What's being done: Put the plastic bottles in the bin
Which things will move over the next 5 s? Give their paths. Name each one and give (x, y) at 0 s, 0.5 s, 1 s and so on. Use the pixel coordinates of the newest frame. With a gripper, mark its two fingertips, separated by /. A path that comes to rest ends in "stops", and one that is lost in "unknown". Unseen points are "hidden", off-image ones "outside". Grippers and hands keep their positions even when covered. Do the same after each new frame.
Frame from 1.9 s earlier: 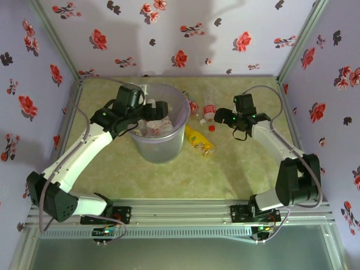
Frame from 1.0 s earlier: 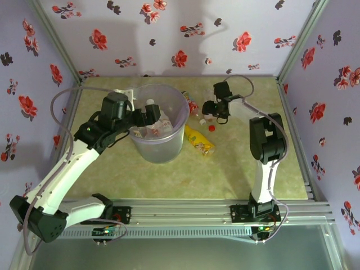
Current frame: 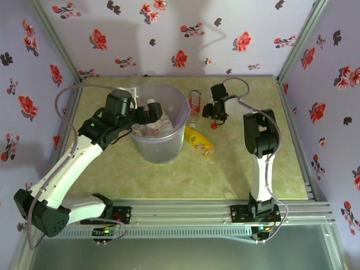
clear cola bottle with red cap: (211, 105) (217, 101) (217, 104) (211, 105) (205, 105) (202, 100) (196, 89) (166, 73) (144, 84) (150, 106) (153, 113)
robot's left gripper: (139, 110)/(159, 107) (141, 102)/(161, 100) (166, 84)/(184, 82) (193, 86)/(209, 86) (198, 86)/(209, 85) (199, 84)/(209, 83) (194, 75)/(203, 74) (159, 52)/(169, 51) (124, 62)/(137, 61) (139, 87)/(150, 86) (144, 98)/(154, 97)
robot's right gripper: (206, 115)/(217, 117) (212, 110)/(222, 111) (217, 114)/(227, 114) (204, 119)/(213, 116) (201, 119)/(210, 116) (198, 119)/(212, 113) (215, 113)/(233, 109) (228, 114)/(247, 118) (228, 116)/(246, 120) (227, 119)/(245, 123) (227, 120)/(245, 124)

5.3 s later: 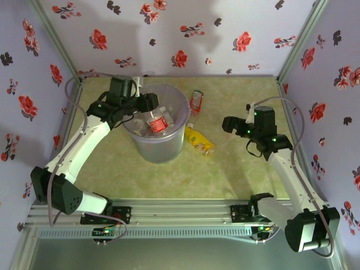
clear cola bottle with red cap: (155, 116) (157, 118) (153, 121) (153, 122) (154, 122) (156, 121) (160, 122) (159, 127) stops
robot's left gripper: (146, 102)/(157, 100) (150, 103)/(159, 100) (144, 108)/(160, 104) (141, 102)/(160, 98) (137, 98)/(154, 96) (150, 97)/(159, 96) (152, 102)/(167, 102) (139, 102)/(160, 101) stops
robot's right gripper: (226, 121)/(244, 125) (226, 122)/(244, 126) (224, 123)/(242, 127) (217, 120)/(234, 124) (208, 117)/(222, 120) (208, 119)/(221, 122) (208, 119)/(223, 123) (197, 113)/(213, 116) (190, 113)/(205, 117) (189, 115)/(201, 119) (194, 115)/(204, 117)

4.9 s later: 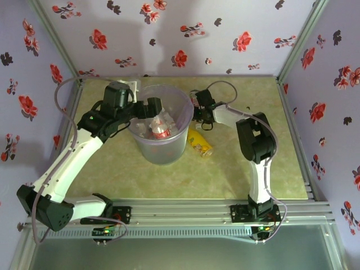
bottle with red and green label: (196, 107) (220, 101) (221, 97) (204, 101) (202, 99) (191, 84) (154, 76) (145, 95) (149, 102) (153, 108) (150, 115)
robot's left gripper: (138, 104)/(158, 102) (151, 89)/(168, 86) (176, 80)/(191, 78) (191, 84)/(204, 82) (197, 85)/(206, 83) (189, 72)/(196, 70) (139, 60)/(148, 58) (140, 85)/(150, 84) (149, 92)/(159, 92) (150, 95)/(163, 94) (144, 100)/(165, 99)
robot's right gripper: (192, 116)/(202, 118) (215, 111)/(225, 113) (216, 110)/(225, 110) (201, 115)/(209, 113) (199, 113)/(207, 109) (209, 106)/(226, 103) (227, 110)/(243, 114) (223, 118)/(239, 122) (204, 139)/(221, 140) (202, 142)/(219, 142) (201, 142)/(218, 143)

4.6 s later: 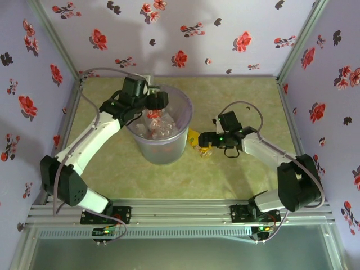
bottle with red and green label: (154, 110) (149, 117) stops
yellow bottle: (197, 141) (197, 141) (199, 138) (201, 134) (202, 129) (213, 119) (211, 112) (209, 106) (208, 99) (206, 97) (182, 84)
robot's left gripper: (148, 97)/(165, 97) (143, 98)/(163, 98) (142, 97)/(160, 96) (141, 97)/(159, 96) (142, 97)/(159, 96) (147, 88)/(164, 86) (173, 70)/(191, 70) (195, 78)/(210, 78) (202, 80)/(212, 79) (204, 78)/(211, 78) (178, 61)/(184, 60)
robot's right gripper: (201, 142)/(219, 142) (201, 143)/(218, 143) (199, 150)/(214, 150) (201, 151)/(213, 151) (202, 148)/(214, 148) (210, 140)/(222, 140) (215, 127)/(228, 127) (205, 122)/(217, 120) (201, 122)/(212, 119) (199, 122)/(214, 118) (207, 124)/(225, 120)

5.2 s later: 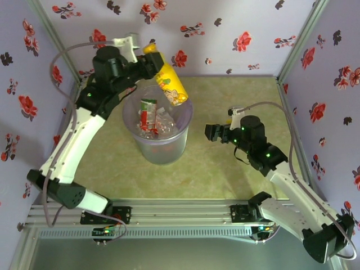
clear cola bottle with red cap: (161, 131) (161, 131) (161, 131) (160, 131) (158, 131) (156, 132) (155, 132) (154, 132) (153, 132) (153, 132) (156, 131)
yellow bottle: (167, 76) (160, 86) (165, 91) (169, 98) (170, 104) (172, 110) (170, 112) (168, 114) (166, 115) (167, 115) (170, 114)
robot's left gripper: (156, 57)/(163, 55) (148, 67)/(156, 65) (157, 73)/(165, 72) (164, 81)/(172, 80) (164, 93)/(172, 92) (163, 95)/(174, 94) (157, 85)/(172, 85) (117, 94)/(133, 92) (115, 110)/(129, 108) (124, 114)/(132, 112) (130, 112)/(132, 111)
robot's right gripper: (208, 125)/(226, 122) (205, 122)/(216, 123) (197, 111)/(204, 112) (191, 109)/(196, 110) (189, 108)/(193, 109) (188, 108)/(193, 109) (188, 107)/(193, 108) (189, 108)/(199, 109) (194, 104)/(204, 106) (184, 105)/(195, 104) (189, 103)/(192, 103)

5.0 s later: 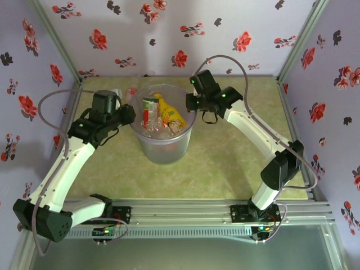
clear cola bottle with red cap: (156, 131) (168, 127) (195, 123) (199, 123) stops
bottle with red and green label: (150, 116) (163, 111) (193, 105) (198, 106) (201, 106) stops
yellow bottle: (170, 114) (184, 110) (212, 106) (217, 109) stops
translucent plastic bin: (163, 124) (176, 118) (206, 114) (210, 116) stops
second clear cola bottle with red cap: hidden (155, 114) (155, 114) (155, 114) (155, 114) (155, 114) (155, 113) (156, 113) (157, 112) (158, 109) (160, 107)
robot's left gripper: (130, 112)/(132, 111) (142, 107)/(144, 106) (173, 100)/(174, 99) (184, 96)/(190, 96) (165, 82)/(184, 83) (135, 93)/(154, 95) (140, 104)/(157, 108) (143, 110)/(158, 115) (149, 114)/(158, 117) stops
robot's right gripper: (189, 103)/(192, 103) (201, 101)/(204, 101) (232, 99)/(235, 99) (243, 107)/(245, 108) (241, 106)/(243, 107) (234, 98)/(252, 102) (250, 104)/(270, 109) (248, 114)/(268, 119) stops

